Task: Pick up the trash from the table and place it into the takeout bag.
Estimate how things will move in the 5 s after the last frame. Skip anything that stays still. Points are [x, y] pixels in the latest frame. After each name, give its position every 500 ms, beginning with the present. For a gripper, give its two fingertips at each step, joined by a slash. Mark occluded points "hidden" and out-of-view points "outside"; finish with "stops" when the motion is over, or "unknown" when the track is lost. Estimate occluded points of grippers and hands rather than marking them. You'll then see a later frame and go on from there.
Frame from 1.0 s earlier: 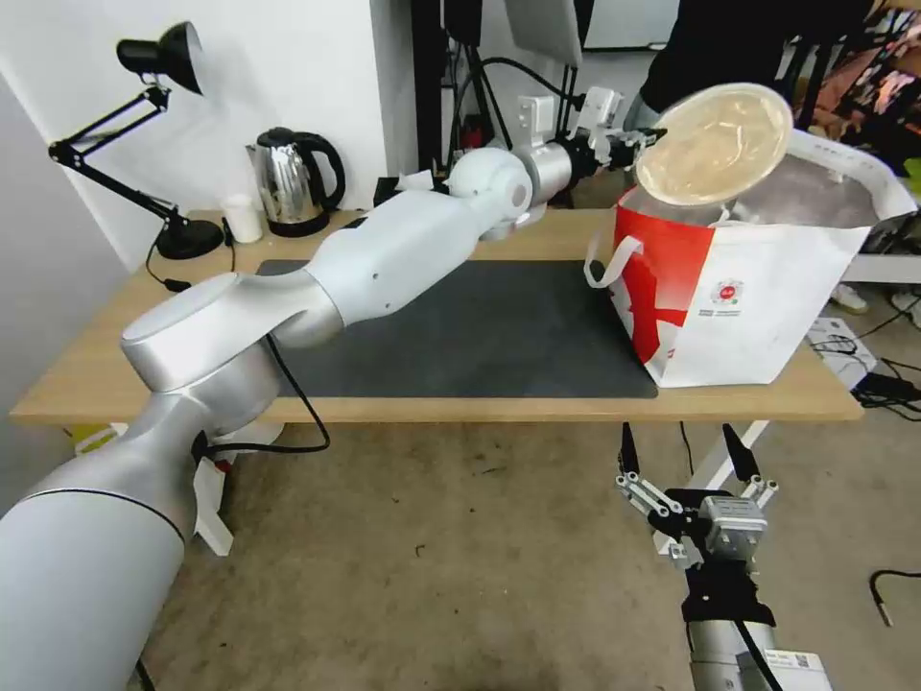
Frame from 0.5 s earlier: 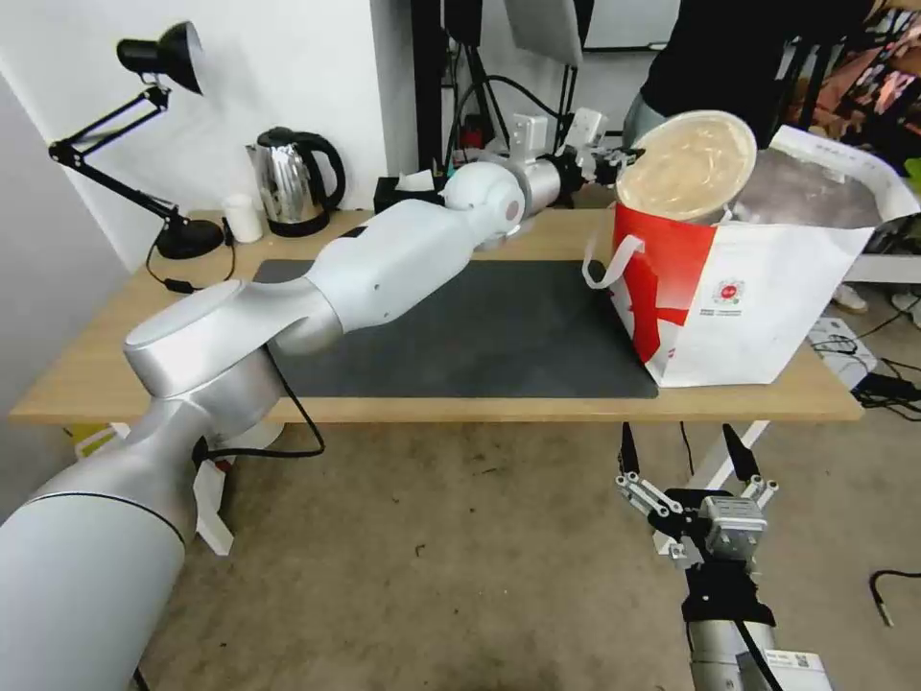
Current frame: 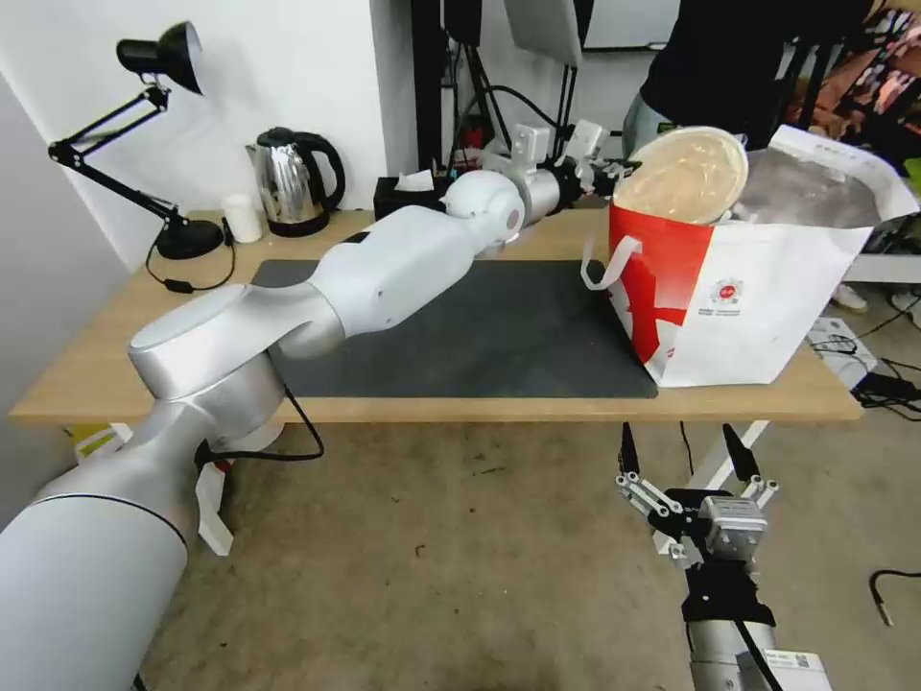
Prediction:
beige round plastic bowl: [681, 183] [689, 188] [690, 206] [684, 230] stops
robot's left gripper: [636, 165]/[637, 165] [650, 165]/[651, 165] [645, 166]/[657, 171] [632, 160]/[671, 176] [591, 81]/[651, 95] [386, 2]/[450, 26] [176, 42]/[253, 67] [65, 169]/[151, 176] [73, 288]/[167, 286] [141, 366]/[221, 359] [211, 418]/[280, 411]

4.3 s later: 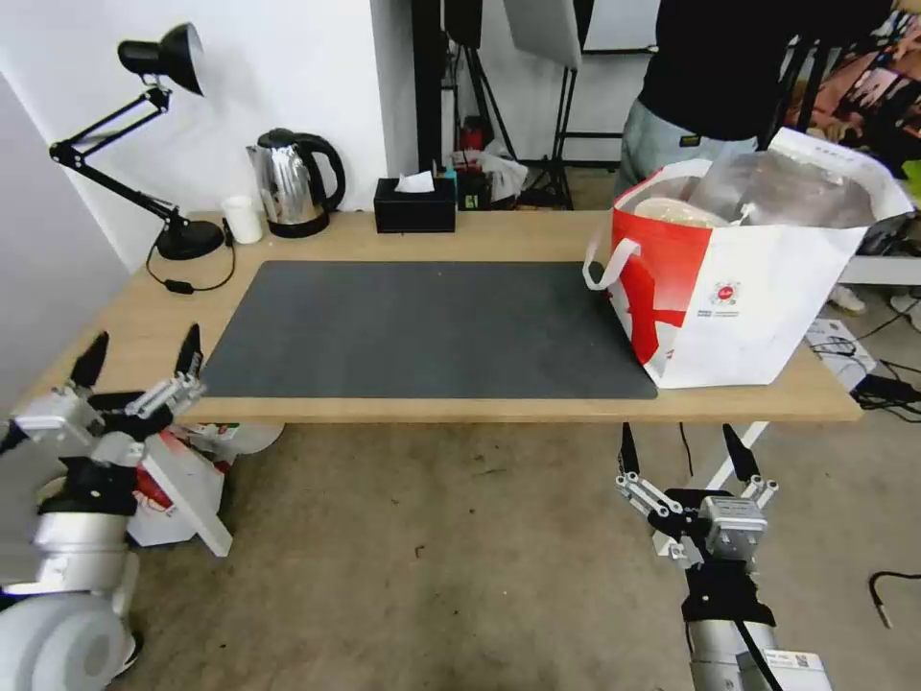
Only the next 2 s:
robot's left gripper: [110, 337]/[195, 329] [196, 395]/[268, 391] [225, 441]/[293, 435] [220, 439]/[289, 434] [212, 426]/[282, 422]

